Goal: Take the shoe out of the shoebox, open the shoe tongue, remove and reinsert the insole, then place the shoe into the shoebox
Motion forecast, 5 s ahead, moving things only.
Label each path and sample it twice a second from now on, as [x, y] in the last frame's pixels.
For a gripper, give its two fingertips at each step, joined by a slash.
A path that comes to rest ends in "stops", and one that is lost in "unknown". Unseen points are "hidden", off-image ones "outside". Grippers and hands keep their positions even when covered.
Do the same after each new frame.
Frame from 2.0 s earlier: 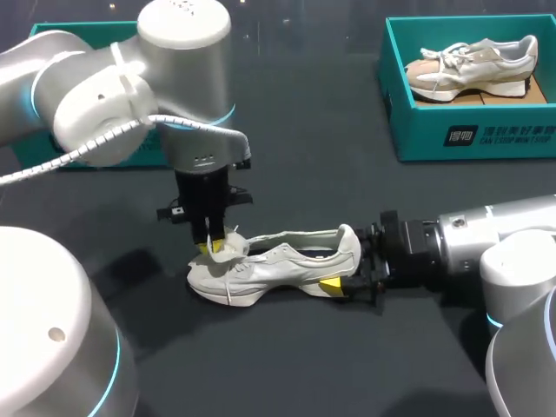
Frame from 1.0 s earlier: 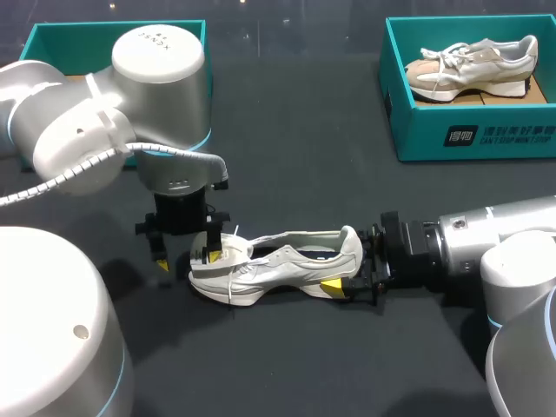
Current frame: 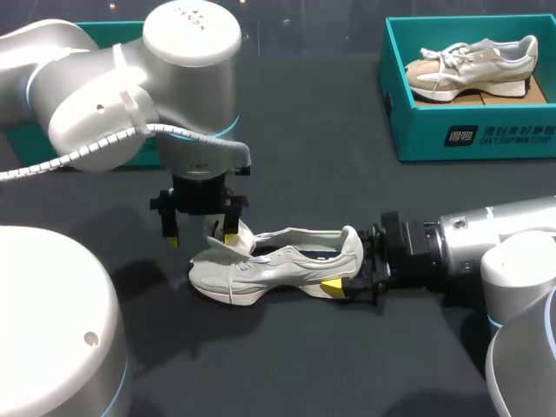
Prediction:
robot's left gripper: [180, 243]/[222, 240] [192, 214]/[240, 211] [240, 194]/[270, 199] [280, 203]/[280, 203] [285, 204]/[285, 204] [295, 224]/[295, 224] [299, 242]/[299, 242] [309, 246]/[309, 246] [311, 248]/[311, 248] [314, 257]/[314, 257] [307, 269]/[307, 269]

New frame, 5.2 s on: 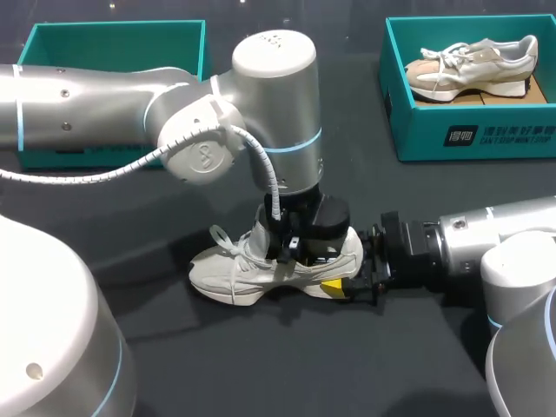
blue insole: [279, 268] [279, 271] [279, 271] [278, 270] [277, 267] [275, 263] [276, 258] [277, 253] [282, 254] [287, 255] [287, 255]
robot's left gripper: [300, 274]/[300, 274] [296, 271]/[290, 290] [295, 267]/[290, 287] [293, 269]/[293, 272] [293, 268]/[292, 269] [286, 258]/[286, 260] [280, 253]/[280, 255] [281, 244]/[281, 246] [296, 239]/[296, 240] [309, 227]/[308, 251] [310, 226]/[309, 252]

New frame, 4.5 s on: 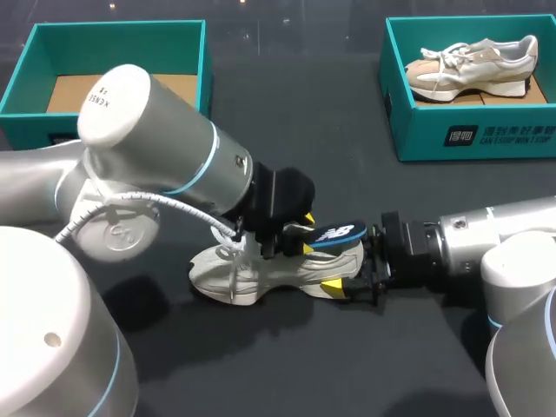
blue insole: [287, 255] [287, 255] [287, 255] [287, 255] [288, 250] [296, 244] [313, 228] [332, 203] [347, 167] [372, 122] [384, 93]
robot's left gripper: [309, 227]/[308, 251] [310, 226]/[309, 252] [315, 231]/[313, 265] [325, 230]/[324, 259] [333, 237]/[333, 240] [338, 226]/[338, 229] [356, 218]/[356, 221] [380, 194]/[379, 197] [383, 170]/[382, 172] [407, 131]/[406, 134] [427, 80]/[426, 83]

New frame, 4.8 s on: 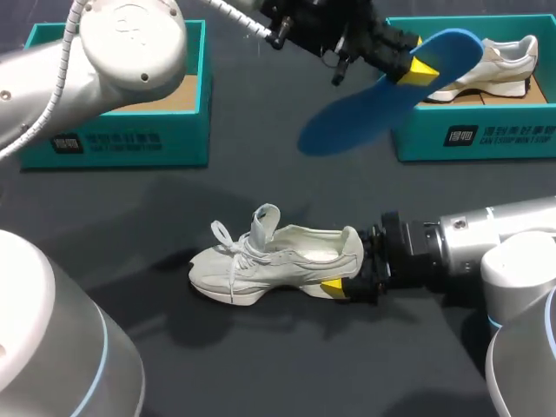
blue insole: [387, 96] [381, 88] [374, 81] [368, 74] [344, 94] [320, 100] [298, 100] [284, 116] [274, 139] [265, 145] [256, 150]
robot's left gripper: [434, 76]/[434, 79] [423, 82]/[423, 85] [425, 34]/[425, 37] [407, 39]/[407, 42] [378, 42]/[379, 45] [346, 50]/[347, 53] [323, 46]/[323, 48] [307, 58]/[308, 60] [296, 84]/[296, 86] [285, 93]/[285, 94] [277, 97]/[277, 99]

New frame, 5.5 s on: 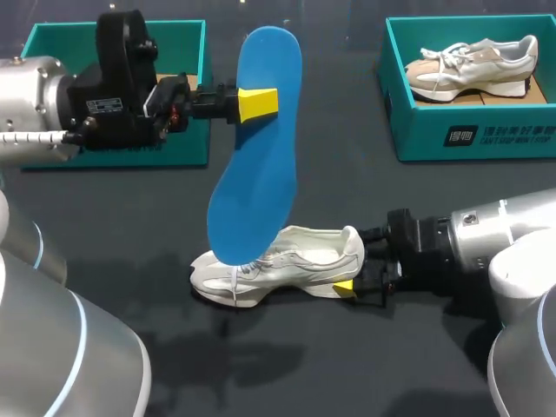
robot's right gripper: [335, 288]/[337, 252] [351, 280]/[354, 243] [355, 272]/[362, 235] [354, 274]/[361, 236] [353, 274]/[365, 236] [348, 270]/[363, 231] [338, 267]/[355, 227] [328, 256]/[345, 216] [312, 243]/[324, 202] [299, 250]/[309, 211] [299, 253]/[305, 231]

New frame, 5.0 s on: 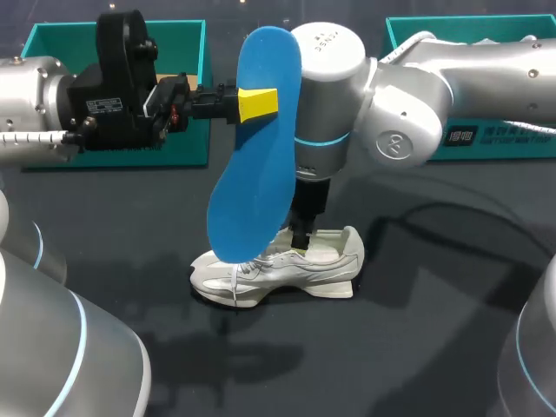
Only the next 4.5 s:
white sneaker: [276, 266] [276, 263] [288, 237] [295, 237] [304, 234] [308, 235] stops
robot's right gripper: [299, 253]/[305, 231] [304, 247]/[304, 245] [315, 237]/[316, 235] [330, 243]/[331, 242] [326, 245]/[328, 244] [334, 251]/[336, 251] [333, 253]/[335, 253] [334, 257]/[336, 256] [323, 254]/[352, 254] [334, 241]/[376, 247]

